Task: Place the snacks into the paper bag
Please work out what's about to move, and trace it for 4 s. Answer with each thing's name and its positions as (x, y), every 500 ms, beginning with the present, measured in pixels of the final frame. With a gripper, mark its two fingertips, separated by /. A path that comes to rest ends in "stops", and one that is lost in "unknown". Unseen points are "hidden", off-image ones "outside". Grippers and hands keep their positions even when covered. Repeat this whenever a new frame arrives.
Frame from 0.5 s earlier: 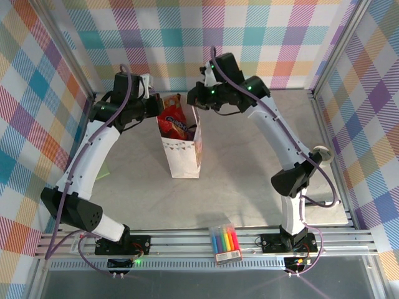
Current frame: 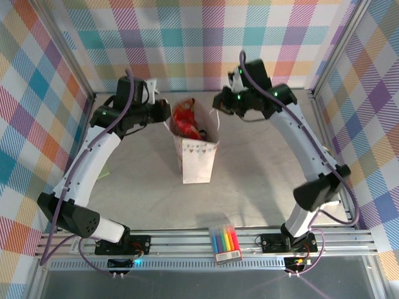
white paper gift bag: (195, 143) (191, 144) (187, 146) stops
red snack bag: (187, 125) (184, 127) (180, 129) stops
dark purple snack packet: (202, 138) (200, 140) (197, 142) stops
robot's left gripper: (169, 110)/(169, 110) (167, 110)/(168, 110) (161, 110)/(169, 110) (134, 113)/(151, 112) (127, 124)/(142, 122) (117, 143)/(135, 138) (116, 150)/(137, 144) (125, 148)/(145, 144) (126, 152)/(147, 149)
robot's right gripper: (212, 106)/(213, 106) (217, 108)/(219, 109) (218, 99)/(223, 102) (241, 94)/(252, 101) (257, 105)/(269, 112) (267, 133)/(285, 140) (268, 143)/(287, 147) (266, 142)/(285, 144) (262, 147)/(282, 146)

